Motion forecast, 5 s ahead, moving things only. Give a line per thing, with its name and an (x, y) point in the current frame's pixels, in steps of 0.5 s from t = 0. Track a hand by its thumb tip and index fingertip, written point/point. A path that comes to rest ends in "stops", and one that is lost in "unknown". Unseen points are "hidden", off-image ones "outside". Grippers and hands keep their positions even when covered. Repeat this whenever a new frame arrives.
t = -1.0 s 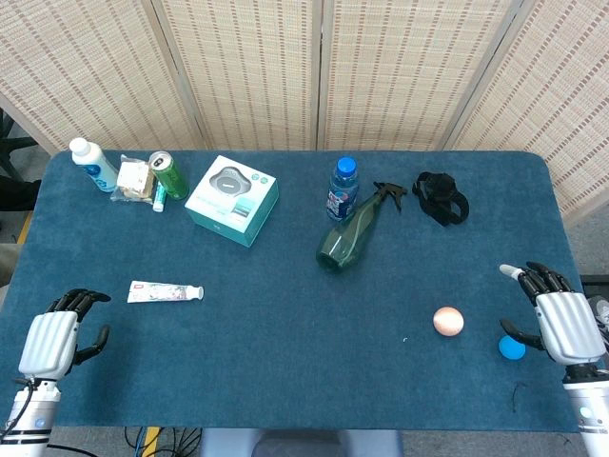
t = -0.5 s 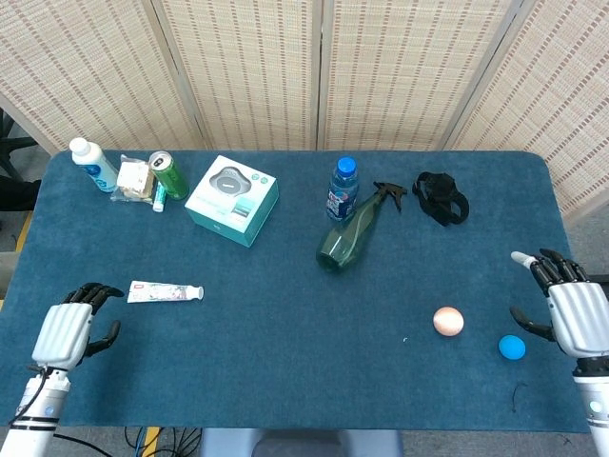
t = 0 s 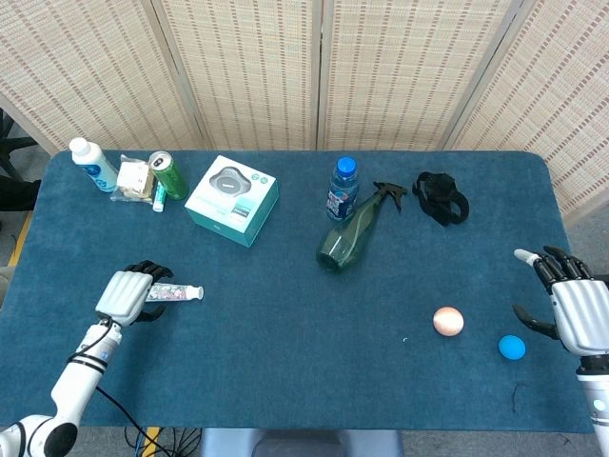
white toothpaste tube: (165, 292) (165, 292) (165, 292) (165, 292) (166, 293) (173, 292) (193, 286) (221, 289) (240, 297) (249, 300) (254, 302)
left robot hand: (164, 308)/(172, 275) (169, 305)/(178, 274) (171, 308)/(176, 282) (172, 305)/(177, 283) (172, 304)/(176, 285) (177, 300)/(179, 284) (194, 294)/(196, 279) (221, 295)/(223, 280) (240, 301)/(241, 285) (248, 304)/(249, 288) (253, 306)/(252, 291)
right robot hand: (515, 306)/(516, 252) (517, 309)/(519, 255) (516, 310)/(518, 257) (519, 313)/(521, 258) (521, 314)/(524, 259) (514, 311)/(515, 256) (459, 302)/(449, 256) (368, 300)/(346, 271) (313, 303)/(287, 280) (292, 301)/(266, 282) (283, 301)/(260, 285)

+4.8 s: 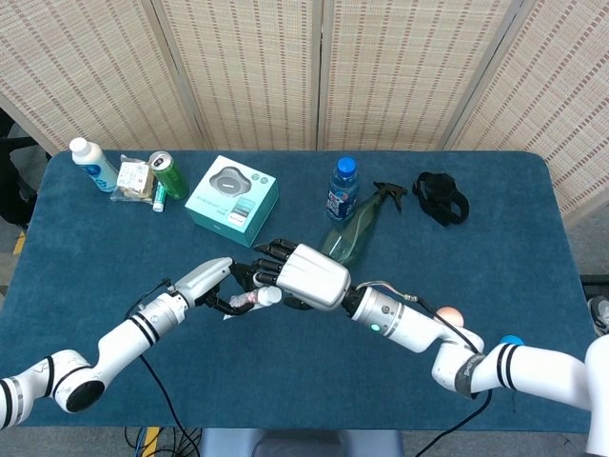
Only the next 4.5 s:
white toothpaste tube: (252, 301) (256, 304) (257, 304) (253, 302) (248, 300) (241, 294) (234, 293) (220, 298) (206, 299) (204, 299)
left robot hand: (251, 306)/(250, 289) (255, 308)/(254, 292) (256, 308)/(254, 292) (252, 305)/(251, 290) (248, 302)/(247, 287) (241, 295)/(240, 281) (234, 294)/(233, 281) (221, 299)/(222, 286) (196, 290)/(205, 273) (144, 283)/(152, 260)
right robot hand: (285, 301)/(259, 284) (281, 302)/(261, 288) (279, 301)/(259, 288) (278, 299)/(261, 286) (277, 298)/(263, 286) (280, 297)/(268, 287) (289, 295)/(278, 284) (321, 283)/(311, 271) (376, 266)/(370, 252) (447, 265)/(439, 233)

